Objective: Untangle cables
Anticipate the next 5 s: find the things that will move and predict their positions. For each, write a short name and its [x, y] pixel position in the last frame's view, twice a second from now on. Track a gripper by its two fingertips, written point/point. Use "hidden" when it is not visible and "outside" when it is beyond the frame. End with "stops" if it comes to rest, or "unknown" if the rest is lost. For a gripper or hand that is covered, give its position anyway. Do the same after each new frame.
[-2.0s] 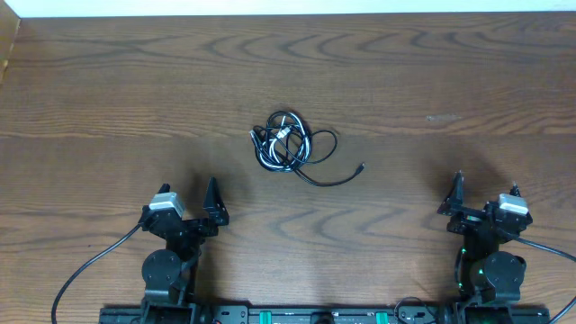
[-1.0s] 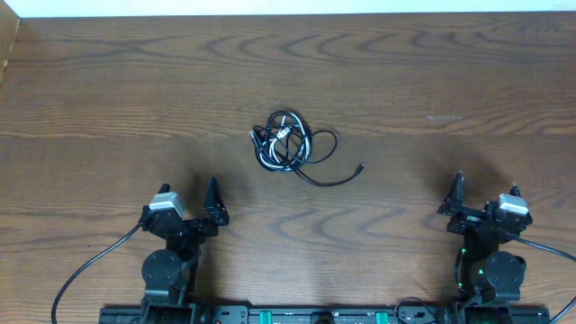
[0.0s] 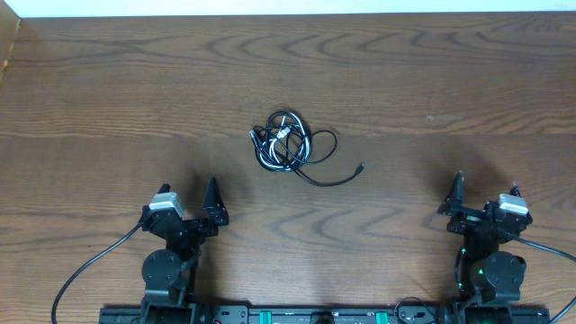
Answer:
robot's left gripper: [169, 185]/[213, 180] [169, 184]/[213, 180] [169, 185]/[213, 180] [169, 184]/[213, 180] [166, 185]/[210, 179] [166, 185]/[210, 179] [167, 185]/[211, 179] [170, 185]/[215, 180] [184, 158]/[227, 155] [187, 141]/[233, 142] [204, 113]/[248, 118]

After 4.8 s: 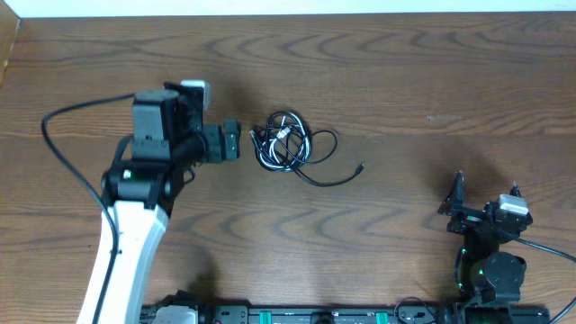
black cable: [293, 148] [293, 148] [294, 148] [295, 149] [296, 149] [296, 149] [300, 151] [304, 124] [305, 99] stops
white cable: [284, 142] [284, 142] [284, 143] [285, 143] [285, 143] [285, 143] [290, 144] [293, 114] [292, 88] stops
robot's left gripper: [194, 121]/[240, 125] [216, 104]/[257, 111] [241, 121]/[278, 131] [251, 134]/[285, 144] [262, 129]/[295, 140] [261, 127]/[292, 139] [274, 134]/[276, 135] [278, 110]/[281, 111] [268, 73]/[272, 75] stops
robot's right gripper: [460, 175]/[512, 187] [460, 175]/[512, 187] [460, 175]/[512, 187] [460, 175]/[512, 187] [460, 175]/[512, 187] [460, 175]/[512, 187] [460, 175]/[512, 187] [460, 175]/[512, 187] [460, 175]/[512, 187] [460, 175]/[512, 187] [471, 165]/[524, 177]

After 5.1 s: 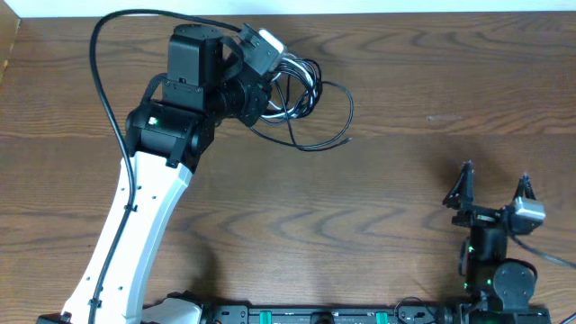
black cable: [301, 101] [315, 106] [328, 119] [333, 110] [336, 100] [347, 105] [361, 111] [356, 100] [347, 72] [333, 48] [331, 67]
white cable: [289, 86] [301, 86] [318, 94] [326, 86] [329, 77] [343, 81] [354, 89] [345, 84] [334, 58] [320, 40] [322, 57]
robot's left gripper: [267, 72]/[270, 75] [286, 67]/[288, 71] [305, 77]/[306, 81] [318, 66]/[319, 70] [319, 58]/[319, 63] [330, 63]/[331, 68] [338, 79]/[339, 83] [329, 70]/[330, 74] [315, 45]/[317, 48] [290, 23]/[293, 25] [306, 57]/[308, 61]
robot's right gripper: [468, 164]/[521, 176] [445, 110]/[498, 111] [388, 85]/[426, 50] [385, 80]/[402, 66] [383, 76]/[388, 80] [371, 90]/[371, 90] [412, 81]/[420, 87] [402, 73]/[423, 85] [383, 76]/[405, 76] [377, 80]/[398, 73] [383, 73]/[404, 72]

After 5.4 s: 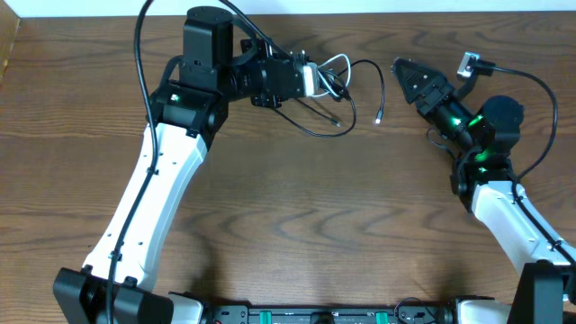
black cable: [332, 91] [338, 100] [345, 109] [342, 110] [340, 113] [333, 101] [327, 90] [328, 104] [338, 123] [333, 129] [329, 134]
white cable: [327, 76] [336, 84] [346, 92] [345, 95] [345, 96] [336, 84] [327, 72] [331, 82] [344, 100] [343, 106] [342, 112]
robot's left gripper: [309, 59]/[309, 63] [328, 65]/[328, 69] [331, 67]/[330, 71] [331, 67]/[330, 71] [329, 66]/[328, 70] [320, 58]/[319, 61] [302, 45]/[302, 49] [314, 55]/[313, 59] [329, 67]/[328, 71] [326, 67]/[326, 71] [331, 72]/[330, 76]
robot's right gripper: [395, 64]/[405, 76] [365, 75]/[371, 86] [345, 88]/[348, 91] [342, 92]/[343, 94] [340, 99]/[340, 99] [379, 100]/[379, 100] [399, 93]/[404, 102] [386, 76]/[392, 84] [341, 95]/[349, 100] [336, 96]/[343, 98] [326, 104]/[333, 103]

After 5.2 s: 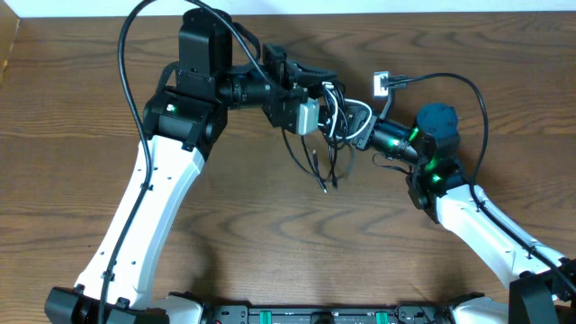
black cable: [328, 137] [332, 141] [337, 146] [325, 130] [299, 117] [297, 117] [311, 118] [335, 110] [363, 93] [376, 86] [377, 90]
white cable: [342, 114] [346, 123] [349, 132] [343, 111] [314, 92] [312, 92] [326, 95] [342, 88] [363, 75] [370, 69] [372, 72]
robot's left gripper: [336, 80]/[335, 84] [336, 87]/[336, 91] [346, 96]/[346, 100] [336, 80]/[335, 84] [298, 57]/[298, 60] [293, 57]/[294, 60] [317, 72]/[317, 76] [326, 76]/[325, 89] [315, 47]/[320, 102] [277, 18]/[314, 61] [310, 36]/[342, 71]
robot's right gripper: [320, 110]/[328, 110] [320, 104]/[327, 100] [326, 113]/[337, 116] [343, 105]/[356, 110] [349, 88]/[363, 91] [333, 106]/[345, 91] [323, 109]/[333, 96] [336, 97]/[336, 97] [388, 73]/[388, 73] [393, 72]/[393, 72] [396, 79]/[396, 79]

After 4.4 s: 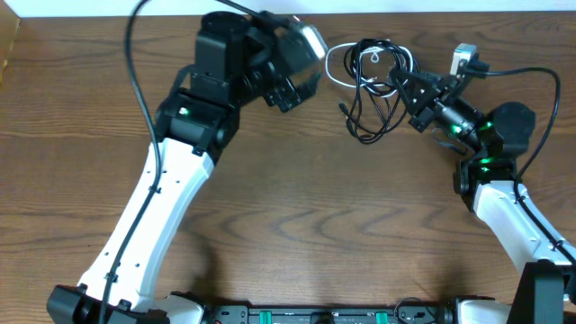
black cable: [376, 86] [377, 87] [374, 99] [370, 103] [359, 112] [356, 111] [320, 93] [318, 96] [336, 105] [345, 101] [358, 95]
white cable: [370, 69] [373, 70] [370, 80] [364, 87] [349, 99] [339, 96] [316, 79] [314, 81] [326, 93] [338, 87] [347, 82]
robot's left gripper: [287, 21]/[317, 70] [308, 34]/[340, 69] [323, 50]/[347, 89] [330, 67]/[343, 104] [334, 85]/[336, 91] [329, 79]/[329, 81] [295, 59]/[296, 60] [297, 64]/[299, 65] [327, 83]/[327, 85] [331, 85]/[332, 87] [313, 71]/[314, 72]
robot's right gripper: [392, 72]/[392, 72] [396, 77]/[396, 77] [394, 86]/[394, 86] [384, 92]/[384, 92] [371, 98]/[371, 98] [371, 90]/[372, 88] [392, 79]/[393, 79] [376, 79]/[387, 71] [355, 82]/[371, 75] [373, 90]/[394, 101] [398, 96]/[410, 104]

